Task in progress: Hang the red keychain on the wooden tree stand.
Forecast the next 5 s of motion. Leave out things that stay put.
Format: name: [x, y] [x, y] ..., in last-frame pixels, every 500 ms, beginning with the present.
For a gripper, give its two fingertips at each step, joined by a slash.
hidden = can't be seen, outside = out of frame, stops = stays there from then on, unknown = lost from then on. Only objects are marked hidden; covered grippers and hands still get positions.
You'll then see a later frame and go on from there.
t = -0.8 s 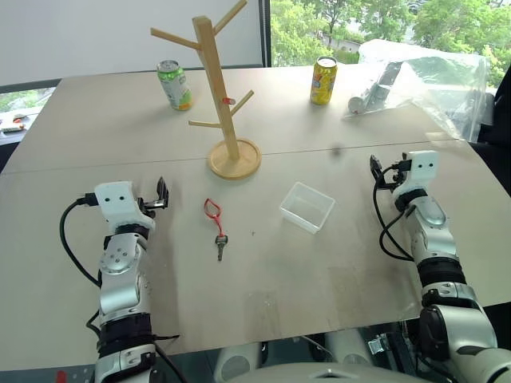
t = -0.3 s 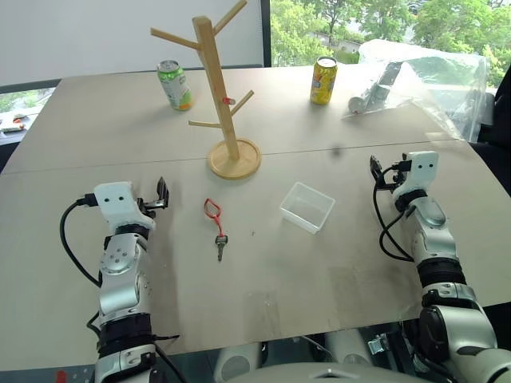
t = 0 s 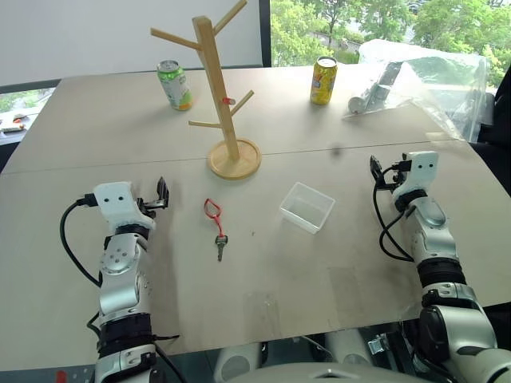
clear plastic container: [307, 207] [307, 207] [307, 207] [307, 207] [306, 201] [352, 145] [410, 137] [416, 142] [423, 146] [427, 150] [427, 151]
left gripper: [120, 184]/[161, 176] [206, 184]/[240, 203] [252, 243]/[278, 282] [262, 236]/[288, 275] [265, 233]/[292, 272] [265, 231]/[293, 269] [266, 225]/[294, 263] [264, 224]/[292, 261] [202, 207]/[242, 217] [181, 204]/[226, 200] [191, 214]/[233, 211]
right gripper: [404, 152]/[372, 155] [378, 132]/[353, 146] [336, 164]/[323, 188] [312, 180]/[300, 205] [311, 186]/[305, 197] [361, 140]/[358, 145] [420, 137]/[417, 141] [429, 124]/[444, 139] [379, 163]/[380, 191] [346, 197]/[340, 232] [338, 204]/[334, 241]

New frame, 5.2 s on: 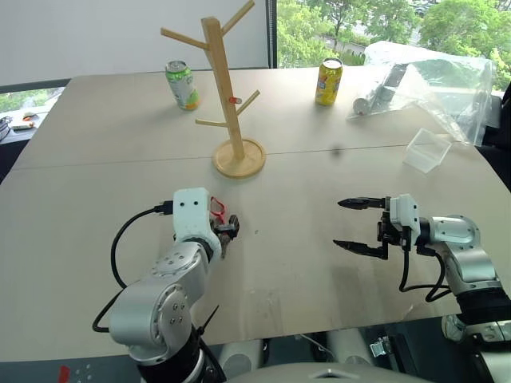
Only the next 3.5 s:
red keychain with key: [221, 227] [221, 227] [221, 227] [218, 225] [217, 224] [198, 169] [219, 134] [239, 121]
left gripper: [192, 219]/[234, 216] [195, 222]/[236, 219] [198, 221]/[230, 219] [207, 220]/[219, 219] [209, 217]/[214, 216] [195, 166]/[201, 165] [217, 133]/[223, 132] [236, 123]/[241, 122]
right gripper: [337, 203]/[333, 241] [335, 204]/[331, 243] [332, 202]/[328, 241] [331, 201]/[325, 240] [331, 201]/[325, 240] [348, 144]/[340, 178] [349, 114]/[341, 147] [346, 103]/[338, 137]

